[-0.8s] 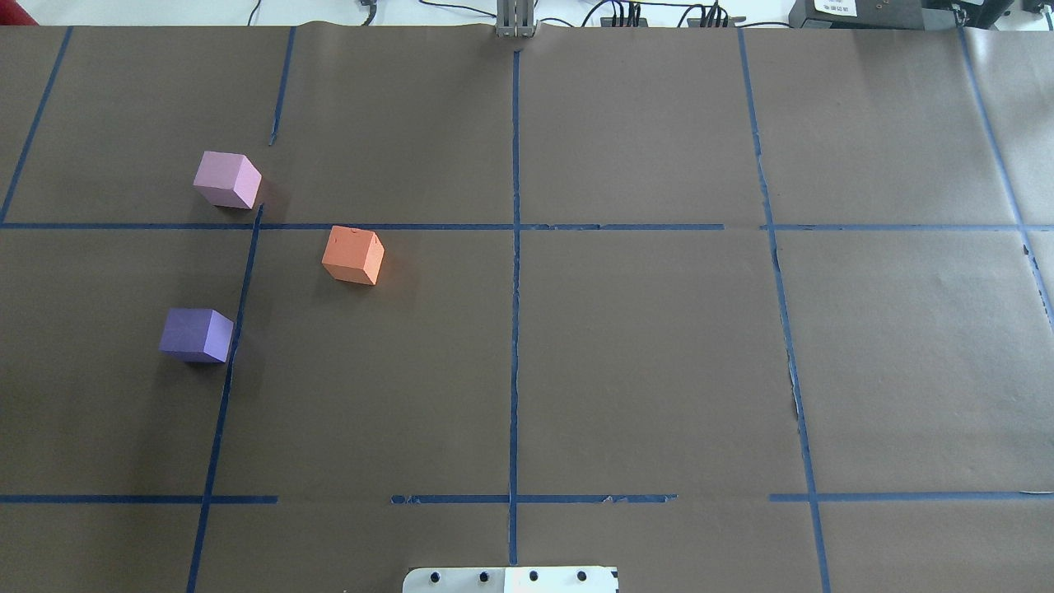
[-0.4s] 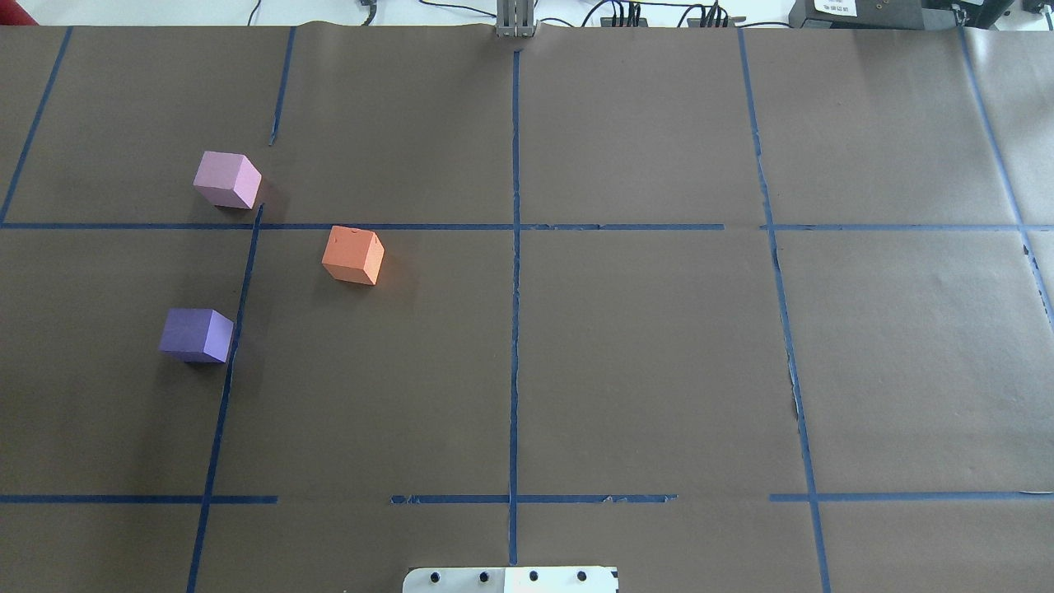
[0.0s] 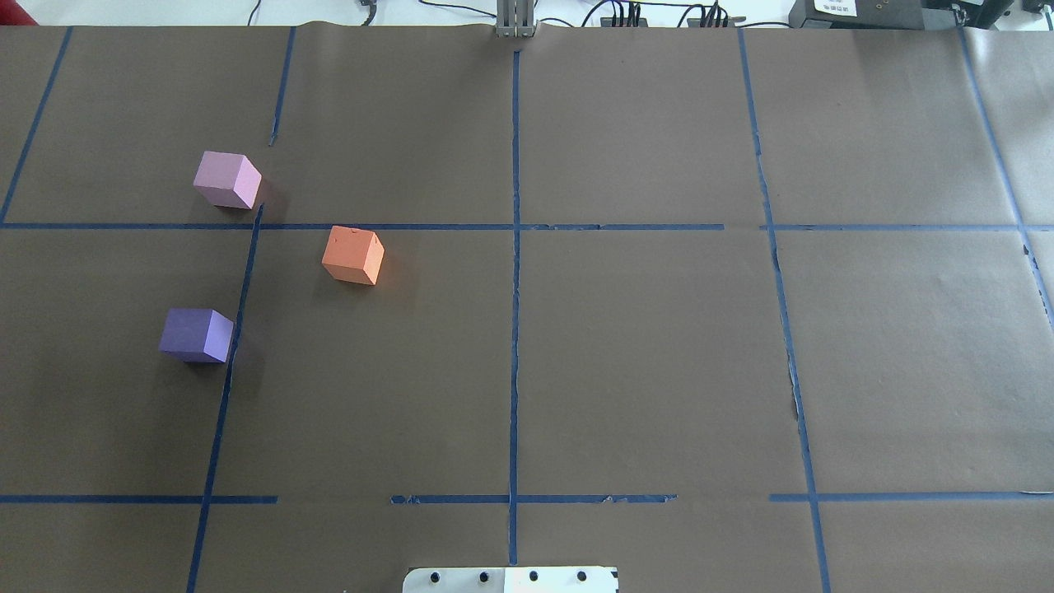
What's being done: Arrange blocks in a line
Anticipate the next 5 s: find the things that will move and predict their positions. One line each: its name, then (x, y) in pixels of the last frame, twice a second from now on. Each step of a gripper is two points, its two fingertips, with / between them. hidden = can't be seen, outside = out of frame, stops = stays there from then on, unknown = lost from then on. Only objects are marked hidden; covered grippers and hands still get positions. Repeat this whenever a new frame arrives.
orange block: (352, 255) (352, 255) (352, 255) (352, 255) (352, 255) (352, 255) (348, 254) (288, 252) (215, 251) stops
robot's left gripper: outside outside (97, 144)/(155, 157) (261, 204)/(319, 216) (311, 231)/(367, 238) (321, 254)/(377, 258) (332, 254)/(368, 257) (266, 252)/(300, 254) (196, 250)/(231, 251) (187, 250)/(234, 251) (147, 208)/(207, 209)

